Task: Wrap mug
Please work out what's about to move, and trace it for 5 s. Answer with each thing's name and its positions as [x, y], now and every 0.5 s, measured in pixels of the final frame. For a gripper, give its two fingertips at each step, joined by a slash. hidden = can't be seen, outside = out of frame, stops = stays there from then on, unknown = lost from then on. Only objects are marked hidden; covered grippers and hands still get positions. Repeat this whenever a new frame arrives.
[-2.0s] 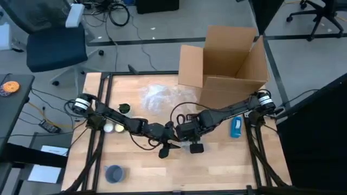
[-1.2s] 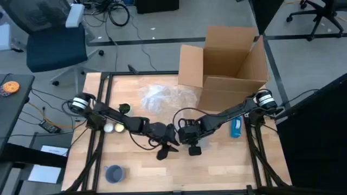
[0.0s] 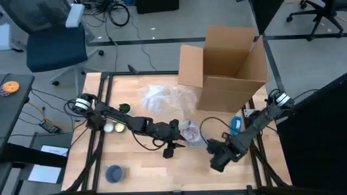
bubble-wrapped red mug: [191, 133] [191, 133] [190, 133] [190, 133] [190, 133] [189, 133] [188, 133] [188, 133] [190, 134] [192, 135] [198, 136]
left gripper: [185, 146]/[187, 140] [185, 147]/[187, 141] [185, 147]/[187, 141] [185, 148]/[186, 142] [185, 149]/[186, 142] [186, 150]/[186, 143] [183, 149]/[184, 143] [174, 147]/[175, 141] [173, 145]/[173, 138] [178, 142]/[178, 136] [183, 141]/[183, 135]
right gripper: [206, 145]/[208, 142] [201, 144]/[203, 141] [199, 144]/[201, 140] [201, 144]/[202, 140] [198, 142]/[199, 138] [196, 142]/[197, 138] [191, 142]/[191, 138] [185, 138]/[185, 135] [185, 135]/[185, 132] [187, 135]/[187, 132] [192, 136]/[192, 132]

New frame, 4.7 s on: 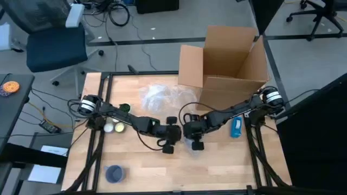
bubble-wrapped red mug: [193, 136] [201, 136] [206, 138] stops
right gripper: [188, 135]/[188, 132] [195, 136]/[195, 133] [199, 136]/[198, 133] [199, 136]/[198, 133] [200, 138]/[200, 133] [199, 140]/[198, 130] [200, 144]/[200, 130] [200, 148]/[201, 130] [201, 151]/[203, 130] [202, 143]/[204, 129] [203, 142]/[206, 129]

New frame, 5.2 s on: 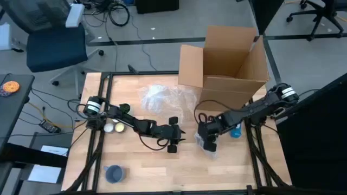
bubble-wrapped red mug: [207, 139] [207, 139] [207, 139] [207, 139] [206, 139] [205, 138] [188, 129] [194, 64] [222, 34] [228, 51] [227, 69]
left gripper: [187, 139]/[186, 133] [186, 139]/[186, 133] [186, 139]/[186, 133] [186, 139]/[186, 133] [184, 137]/[184, 131] [177, 129]/[177, 122] [169, 131]/[169, 122] [172, 130]/[171, 123] stops
right gripper: [204, 142]/[207, 129] [203, 143]/[206, 130] [202, 143]/[205, 130] [201, 143]/[204, 132] [200, 141]/[202, 134] [199, 141]/[200, 134] [188, 139]/[188, 131] [187, 75]/[192, 68] [216, 34]/[223, 31] [223, 50]/[229, 47] [221, 69]/[225, 65]

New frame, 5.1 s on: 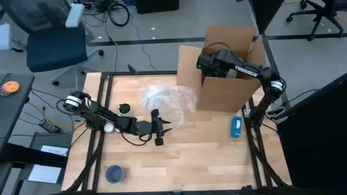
bubble-wrapped red mug: [227, 72] [228, 81] hidden hidden [212, 94] [211, 94] hidden [219, 87] stops
clear bubble wrap sheet: [169, 102] [165, 103] [159, 103] [158, 103] stops
open cardboard box: [223, 70] [218, 75] [209, 82] [208, 82] [205, 82] [204, 82] [209, 81] [218, 77] stops
left gripper: [172, 129]/[171, 122] [172, 129]/[171, 122] [173, 129]/[171, 122] [173, 129]/[172, 122] [173, 128]/[172, 122] [178, 123]/[176, 118] [189, 119]/[187, 113] [195, 114]/[192, 108] [177, 126]/[176, 120] [162, 135]/[162, 129] [162, 127]/[159, 122]
right gripper: [221, 72]/[225, 67] [218, 85]/[220, 79] [209, 95]/[211, 88] [209, 97]/[211, 88] [207, 97]/[210, 85] [205, 93]/[208, 81] [206, 92]/[212, 80] [208, 95]/[215, 85] [200, 137]/[204, 125] [194, 172]/[195, 159] [189, 169]/[192, 158]

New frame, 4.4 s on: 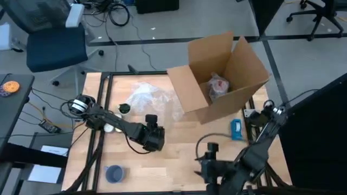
clear bubble wrap sheet: [156, 103] [156, 103] [156, 103] [161, 108] [170, 116] [180, 124] [190, 139] [195, 152] [176, 151] [166, 146] [163, 141]
left gripper: [162, 136]/[162, 130] [162, 128]/[160, 123] [161, 123]/[159, 119] [162, 124]/[161, 123] [167, 129]/[167, 127] [173, 133]/[172, 131] [172, 149]/[172, 146] [177, 156]/[177, 153] [168, 128]/[168, 126] [157, 122]/[156, 120] [163, 111]/[162, 110]
right gripper: [194, 172]/[195, 159] [190, 170]/[192, 158] [187, 166]/[191, 156] [187, 164]/[191, 154] [189, 167]/[192, 158] [191, 170]/[194, 161] [196, 173]/[199, 167] [197, 173]/[200, 167] [189, 173]/[190, 168] [185, 169]/[186, 166] [181, 164]/[182, 161]

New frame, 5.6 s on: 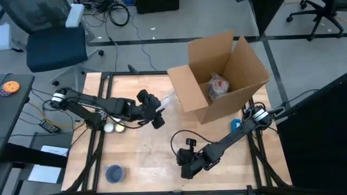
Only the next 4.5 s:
left gripper: [165, 108]/[160, 102] [151, 119]/[147, 112] [134, 143]/[133, 136] [119, 168]/[117, 161] [120, 169]/[117, 164] [121, 170]/[117, 165] [120, 170]/[118, 167] [125, 165]/[124, 163] [135, 158]/[133, 156] [142, 153]/[141, 151]

